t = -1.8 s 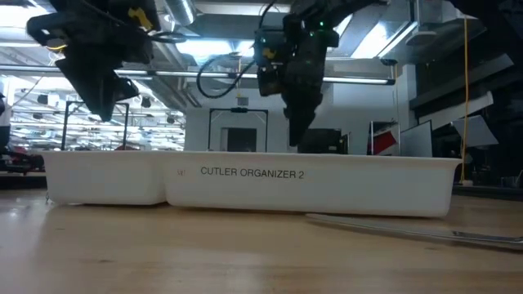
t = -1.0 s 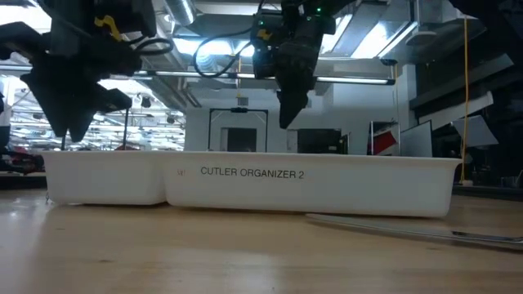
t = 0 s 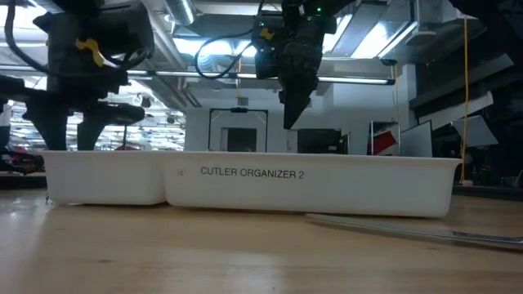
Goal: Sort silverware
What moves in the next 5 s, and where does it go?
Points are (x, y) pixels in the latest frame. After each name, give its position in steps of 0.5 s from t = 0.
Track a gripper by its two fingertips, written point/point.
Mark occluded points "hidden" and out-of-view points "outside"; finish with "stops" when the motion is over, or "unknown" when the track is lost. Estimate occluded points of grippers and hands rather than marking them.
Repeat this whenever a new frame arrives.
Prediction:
silver fork: (77, 195) (77, 195) hidden hidden hidden hidden hidden hidden (65, 193) stops
robot's left gripper: (83, 168)/(66, 167) (78, 185)/(60, 186) (78, 191)/(59, 193) (65, 199)/(45, 201) (56, 203)/(53, 203) (76, 188)/(76, 188) (87, 184)/(87, 184) (99, 183)/(99, 184) (76, 160)/(76, 160) (60, 163)/(49, 162) (53, 179)/(33, 176)
robot's right gripper: (289, 120)/(288, 125) (291, 120)/(290, 125) (291, 120)/(290, 125) (291, 120)/(290, 125) (291, 120)/(291, 125) (308, 116)/(306, 121) (303, 106)/(300, 110) stops

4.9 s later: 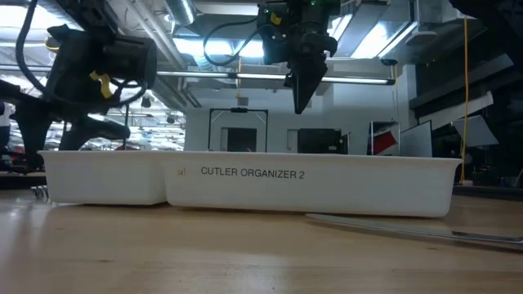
silver fork: (65, 193) (65, 193) (65, 192) (64, 192) hidden hidden hidden (141, 104) hidden (243, 2) (253, 1)
robot's left gripper: (54, 175)/(35, 172) (51, 195)/(31, 191) (47, 196)/(36, 194) (46, 197)/(46, 196) (64, 183)/(64, 183) (82, 171)/(82, 171) (105, 141)/(105, 141) (167, 79)/(167, 79) (216, 32)/(216, 32) outside outside
robot's right gripper: (302, 106)/(300, 110) (302, 106)/(300, 110) (302, 106)/(300, 110) (303, 107)/(300, 110) (304, 107)/(301, 110) (311, 110)/(308, 112) (317, 93)/(314, 95) (328, 68)/(327, 71) (299, 10)/(296, 18) outside/(270, 4) outside/(261, 0)

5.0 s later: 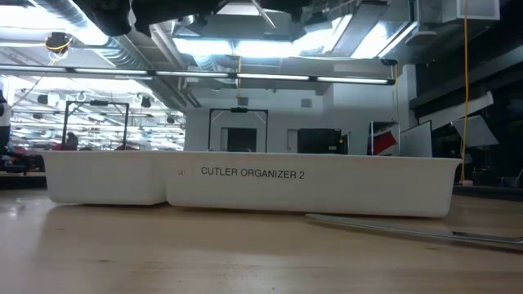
silver fork: (253, 1) (255, 1) (258, 1) (266, 5) (295, 20) (314, 64) (311, 107) (317, 122) (324, 136) hidden hidden
robot's left gripper: outside outside outside outside (247, 70)/(249, 63) (239, 84)/(242, 79) (233, 94)/(236, 90) stops
robot's right gripper: outside/(261, 0) outside outside/(252, 3) (259, 8)/(259, 9) (302, 23)/(302, 24) (313, 41)/(313, 42) (331, 118)/(330, 119) (345, 148)/(344, 149) (342, 150)/(341, 151) (343, 149)/(339, 153) (327, 116)/(325, 123)

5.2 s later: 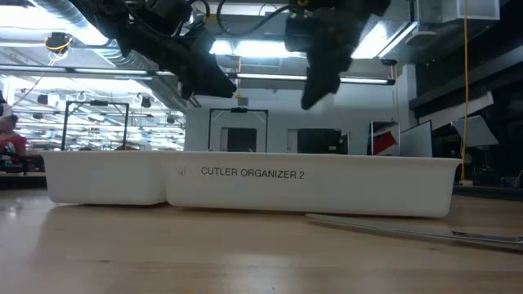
silver table knife: hidden hidden hidden hidden hidden hidden hidden hidden (287, 149) (302, 146) hidden
robot's left gripper: (232, 95)/(235, 91) (222, 110)/(226, 106) (220, 130)/(224, 127) (219, 142)/(224, 139) (220, 142)/(224, 139) (220, 142)/(224, 139) (220, 142)/(224, 139) (219, 142)/(224, 140) (220, 127)/(224, 124) (216, 101)/(220, 98) (213, 107)/(216, 103)
robot's right gripper: (306, 101)/(306, 106) (287, 121)/(291, 124) (290, 167)/(294, 168) (292, 182)/(297, 182) (292, 188)/(296, 188) (294, 193)/(295, 193) (292, 191)/(294, 191) (277, 166)/(279, 167) (290, 143)/(292, 146) (310, 146)/(309, 148) (303, 152)/(303, 153)

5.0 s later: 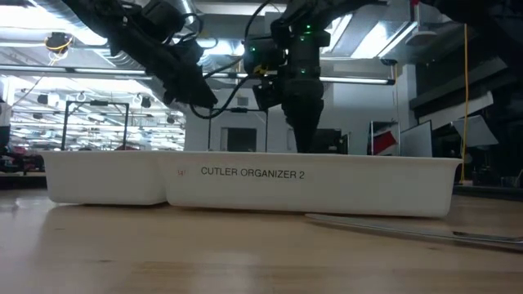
robot's left gripper: (213, 107)/(216, 103) (224, 105)/(228, 101) (253, 136)/(257, 133) (240, 176)/(243, 174) (234, 180)/(237, 180) (239, 186)/(241, 186) (242, 187)/(244, 187) (239, 198)/(240, 199) (237, 197)/(237, 197) (242, 166)/(242, 166) (268, 126)/(268, 126)
robot's right gripper: (303, 152)/(303, 153) (344, 118)/(343, 121) (349, 74)/(349, 78) (356, 82)/(357, 84) (360, 87)/(361, 89) (359, 87)/(360, 89) (357, 87)/(358, 89) (357, 87)/(358, 89) (358, 87)/(359, 89) (373, 83)/(374, 86) (377, 75)/(381, 78)

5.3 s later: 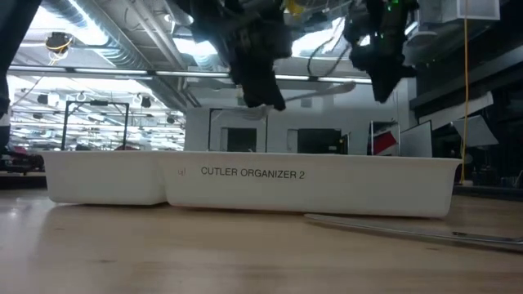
silver fork: (284, 101) (301, 101) (282, 172) (273, 175) (266, 176) stops
robot's left gripper: (281, 108)/(280, 108) (293, 106)/(292, 105) (292, 180)/(292, 180) (285, 180)/(285, 179) (252, 171)/(249, 169) (265, 128)/(264, 122) (242, 89)/(242, 84) (235, 96)/(233, 92) (233, 98)/(231, 94) (233, 98)/(231, 94) (229, 100)/(228, 96)
robot's right gripper: (379, 98)/(383, 99) (405, 144)/(411, 145) (397, 152)/(403, 153) (393, 148)/(400, 150) (400, 161)/(407, 163) (395, 166)/(403, 167) (394, 183)/(403, 183) (403, 186)/(412, 186) (400, 186)/(409, 186) (411, 203)/(420, 203) (414, 203)/(418, 203)

